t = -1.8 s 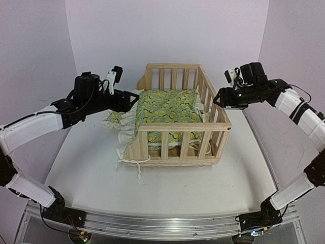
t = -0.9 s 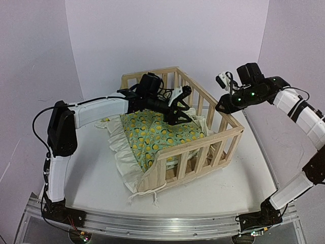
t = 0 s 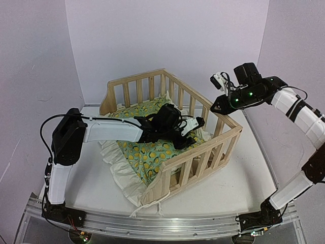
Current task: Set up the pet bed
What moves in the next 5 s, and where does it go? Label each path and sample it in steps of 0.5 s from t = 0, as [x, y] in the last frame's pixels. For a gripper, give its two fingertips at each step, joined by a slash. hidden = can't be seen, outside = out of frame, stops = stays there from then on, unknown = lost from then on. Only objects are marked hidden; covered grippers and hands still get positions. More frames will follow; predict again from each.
large ruffled lemon-print cushion with ties: [151, 144] [149, 141] [143, 144] [143, 144] [143, 144] [143, 144] [146, 143] stops
robot's left gripper: [190, 133]/[194, 143] [178, 127]/[178, 127] [162, 122]/[162, 123] [163, 121]/[163, 121] [163, 121]/[163, 122] [164, 122]/[164, 122] [176, 134]/[177, 134] [175, 130]/[176, 130] [171, 120]/[171, 120] [167, 114]/[167, 114] [165, 113]/[166, 114]
robot's right gripper: [211, 110]/[214, 109] [211, 110]/[214, 109] [211, 103]/[221, 99] [178, 101]/[180, 100] [172, 110]/[173, 110] [171, 114]/[171, 114] [205, 126]/[205, 126] [198, 129]/[207, 121] [188, 130]/[194, 122] [181, 131]/[188, 123] [179, 125]/[180, 124]

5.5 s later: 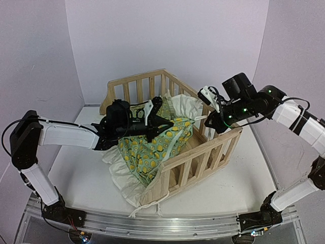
wooden slatted pet bed frame: [170, 135] [170, 135] [170, 135] [170, 135] [170, 135] [169, 135] [168, 136] [166, 136] [163, 136] stops
robot's left gripper: [173, 125]/[173, 125] [183, 135]/[187, 141] [190, 113]/[194, 127] [207, 121]/[209, 132] [213, 132]/[213, 132] [218, 147]/[218, 148] [217, 144]/[217, 145] [207, 153]/[207, 154] [200, 143]/[200, 143] [203, 142]/[204, 142] [204, 158]/[204, 158]
robot's right gripper: [206, 124]/[207, 124] [213, 125]/[214, 125] [209, 125]/[209, 125] [208, 125]/[208, 125] [214, 130]/[221, 123] [248, 114]/[262, 117] [227, 143]/[234, 145] [214, 147]/[220, 149] [216, 147]/[216, 148] [215, 148]/[215, 149] [212, 151]/[213, 152]

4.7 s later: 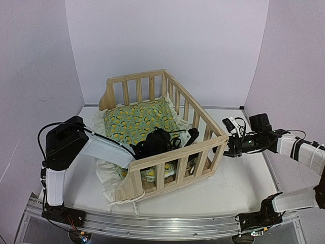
robot's left gripper: [200, 153]/[201, 154] [208, 152]/[208, 152] stops
robot's right gripper: [213, 150]/[214, 151] [213, 152]/[213, 152] [213, 149]/[213, 149] [213, 150]/[214, 151] [216, 149]/[217, 150] [215, 153]/[217, 154] [210, 152]/[211, 153] [208, 152]/[210, 152] [217, 153]/[219, 153] [222, 145]/[231, 148] [214, 150]/[221, 151]

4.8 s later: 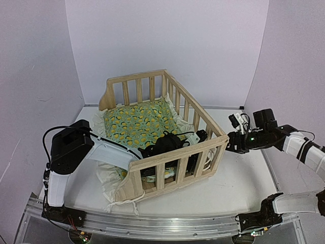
wooden slatted pet bed frame: [161, 136] [161, 136] [161, 136] [161, 136] [160, 136] [160, 136] [160, 133] [160, 130] stops
robot's left gripper: [206, 152]/[206, 153] [206, 152]/[206, 153] [206, 152]/[206, 152] [206, 152]/[206, 152] [206, 152]/[206, 153] [205, 152]/[206, 153] [203, 149]/[204, 150] [199, 136]/[200, 136] [208, 138]/[208, 138] [210, 138]/[211, 138] [211, 138]/[211, 138]
robot's right gripper: [217, 146]/[223, 148] [212, 156]/[219, 157] [211, 155]/[221, 156] [230, 151]/[244, 154] [220, 154]/[226, 158] [216, 174]/[222, 175] [211, 157]/[218, 160] [219, 136]/[228, 138] [217, 145]/[222, 146] [215, 144]/[219, 147] [211, 141]/[215, 145]

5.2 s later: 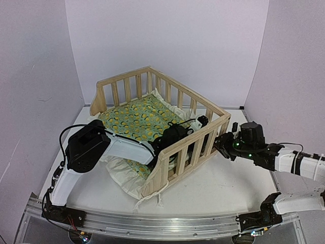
wooden slatted pet bed frame: [159, 130] [157, 128] [155, 127] [153, 127] [152, 127] [152, 126] [151, 126] [150, 127] [149, 128] [148, 129] [149, 131]
large ruffled lemon-print cushion with ties: [144, 139] [143, 137] [140, 137] [139, 137] [138, 136] [138, 136] [137, 135] [135, 136] [134, 137] stops
robot's left gripper: [210, 138]/[210, 138] [208, 136]/[208, 136] [205, 136]/[205, 137] [204, 137]/[205, 138] [201, 136]/[201, 137] [200, 136]/[201, 136] [199, 135]/[199, 136] [194, 134]/[197, 137] [193, 137]/[196, 140] [192, 136]/[197, 141] [186, 132]/[195, 146]
robot's right gripper: [211, 141]/[214, 145] [208, 139]/[211, 144] [205, 140]/[209, 144] [204, 140]/[208, 145] [203, 135]/[206, 141] [204, 135]/[206, 142] [203, 135]/[204, 139] [208, 139]/[208, 139] [212, 140]/[216, 143] [207, 152]/[207, 152] [217, 164]/[217, 164]

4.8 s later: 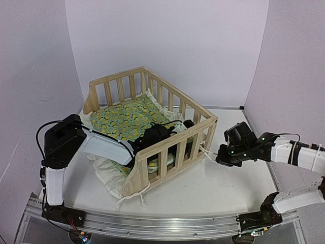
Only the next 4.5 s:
wooden slatted pet bed frame: [148, 130] [149, 134] [149, 134] [149, 134] [149, 134] [152, 133] [157, 131] [162, 129] [156, 126] [154, 125]
large ruffled lemon-print cushion with ties: [134, 139] [134, 141] [134, 141] [134, 141] [134, 141] [139, 138] [148, 133] [158, 129] [152, 124] [148, 122]
robot's left gripper: [186, 133]/[196, 144] [177, 129]/[186, 145] [130, 105]/[146, 114] [78, 124]/[92, 117] [81, 148]/[84, 143] [92, 150]/[94, 147] [116, 137]/[119, 135] [130, 119]/[135, 116] [102, 108]/[115, 104] [73, 104]/[88, 98]
robot's right gripper: [217, 159]/[217, 159] [217, 171]/[217, 171] [230, 153]/[246, 154] [196, 77]/[214, 78] [176, 89]/[187, 90] [178, 106]/[186, 107] [202, 108]/[211, 111] [194, 125]/[205, 129] [161, 128]/[173, 134] [177, 118]/[193, 117]

